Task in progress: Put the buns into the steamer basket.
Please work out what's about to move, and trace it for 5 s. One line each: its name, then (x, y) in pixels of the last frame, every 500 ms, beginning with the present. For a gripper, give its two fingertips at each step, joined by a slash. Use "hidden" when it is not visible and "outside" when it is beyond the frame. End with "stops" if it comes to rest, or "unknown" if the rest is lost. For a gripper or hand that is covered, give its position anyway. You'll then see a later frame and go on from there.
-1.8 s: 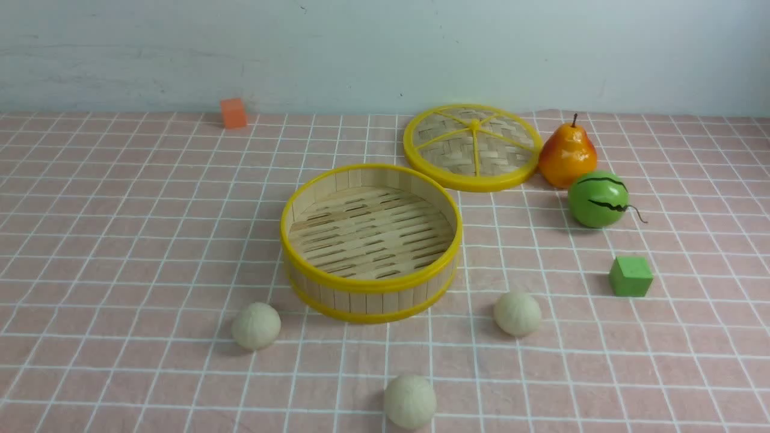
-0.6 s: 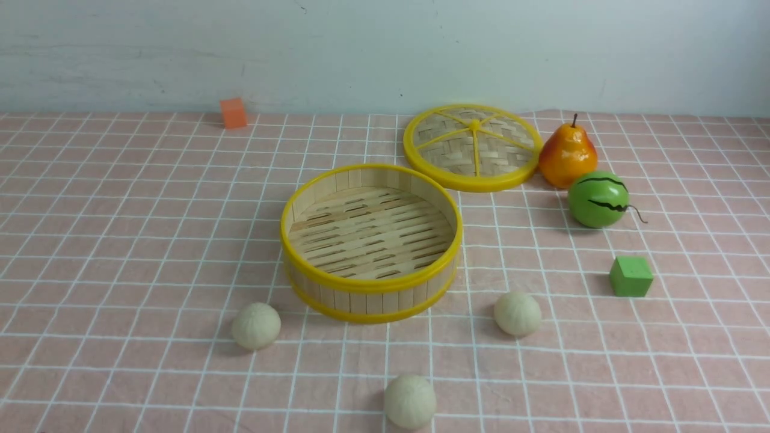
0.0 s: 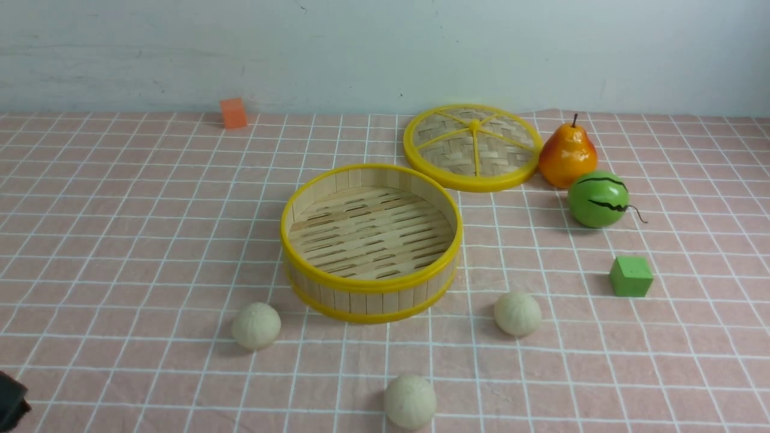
white bun: (256, 326) (256, 326) (256, 326) (263, 310) (300, 229) (323, 222) (331, 239) stops
robot's left gripper: (3, 410)/(9, 394) outside (154, 308)/(173, 313) (233, 308)/(282, 320) (267, 273)/(268, 274) (331, 211)/(336, 212) (311, 213)/(356, 223) outside outside outside (97, 365)/(97, 365)

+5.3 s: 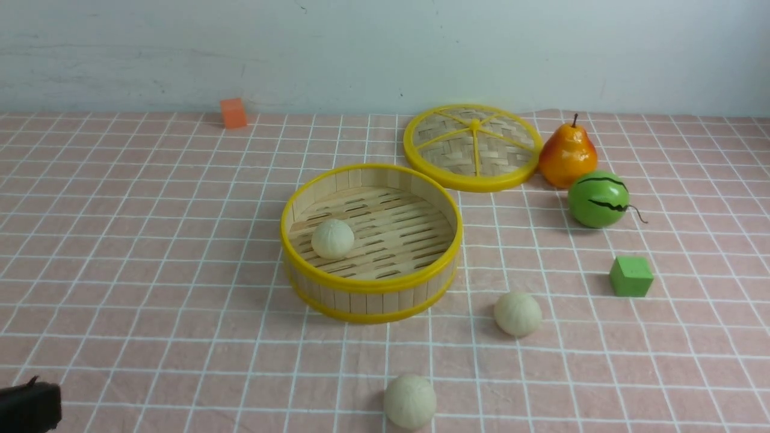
white bun: (409, 401) (409, 401) (409, 401) (405, 370) (400, 340) (396, 309) (400, 282) (405, 255) stops
white bun: (517, 313) (517, 313) (517, 313) (517, 313) (517, 313) (517, 313) (517, 313) (517, 313) (517, 313) (519, 314) (510, 298)
robot's left gripper: (48, 402)/(48, 402) outside outside outside outside outside outside outside outside outside outside
robot's right gripper: outside outside (645, 356)/(646, 355) (444, 383)/(453, 370) (378, 420)/(417, 373) (380, 309)/(383, 305) (389, 237)/(403, 231) (379, 246)/(430, 224) (446, 213)/(487, 191) (492, 302)/(532, 290) (514, 308)/(522, 305)

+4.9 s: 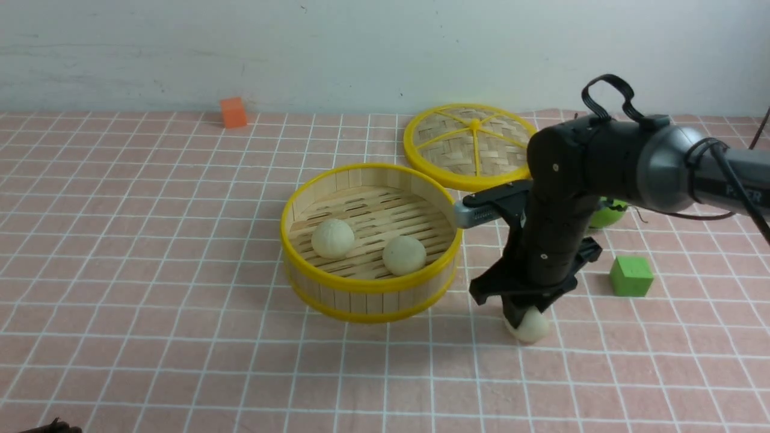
white bun: (527, 321) (443, 207) (406, 209) (396, 215) stops
robot's right gripper: (505, 321)/(528, 313) (442, 182)/(445, 181) (386, 213)/(420, 203) (383, 137)/(421, 130) outside outside outside outside outside outside outside

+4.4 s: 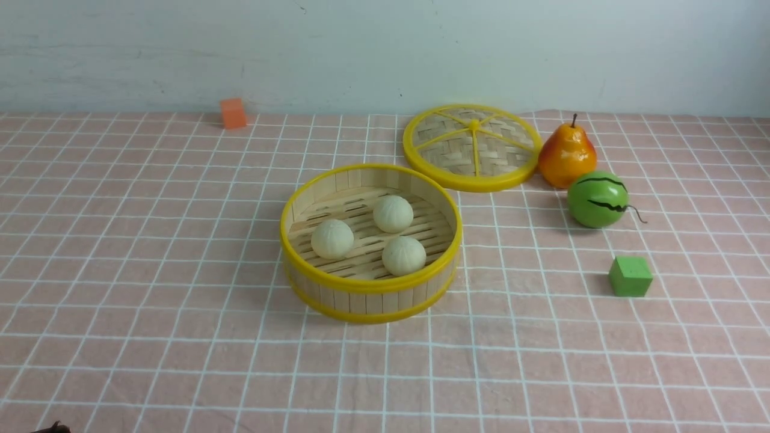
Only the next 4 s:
robot's left gripper: outside outside outside (70, 416)/(81, 418) outside outside stops

